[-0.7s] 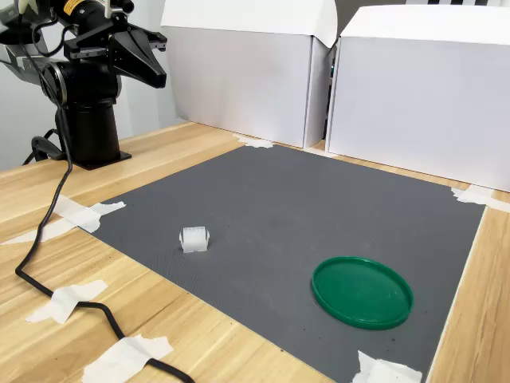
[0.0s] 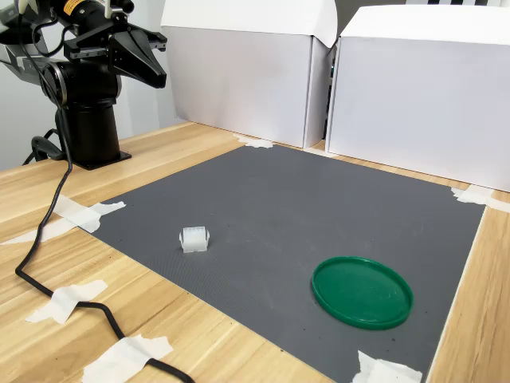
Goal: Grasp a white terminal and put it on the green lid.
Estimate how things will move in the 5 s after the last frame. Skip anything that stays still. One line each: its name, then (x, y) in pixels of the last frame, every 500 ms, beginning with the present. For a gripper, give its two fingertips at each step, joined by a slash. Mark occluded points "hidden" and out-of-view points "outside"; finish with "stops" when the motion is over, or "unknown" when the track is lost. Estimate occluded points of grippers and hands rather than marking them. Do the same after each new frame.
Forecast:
gripper: (161, 84)/(161, 84) (163, 91)/(163, 91) (174, 66)/(174, 66) (155, 83)/(148, 83) (149, 102)/(136, 103) (176, 90)/(156, 90) (205, 97)/(202, 110) (176, 140)/(178, 161) (191, 162)/(196, 184) (184, 197)/(190, 222) (189, 221)/(197, 246)

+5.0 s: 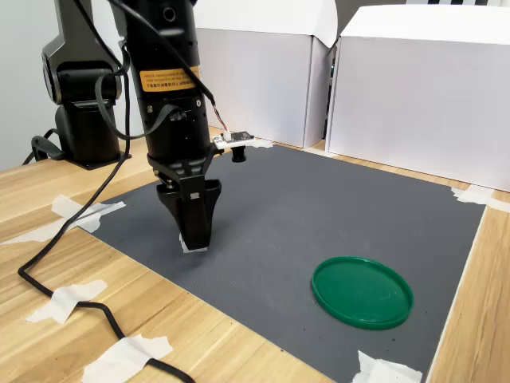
white plastic terminal: (194, 239) (203, 223) (211, 207) (244, 207) (314, 229) (356, 249) (355, 267) (351, 276) stops
gripper: (189, 221)/(197, 246) (191, 232)/(196, 252) (197, 234)/(198, 239) (249, 171)/(250, 175) (340, 194)/(344, 198) (347, 255)/(351, 261) (344, 250)/(363, 277) (362, 206)/(379, 226) (333, 86)/(333, 86) (232, 18)/(232, 18) (178, 82)/(178, 82)

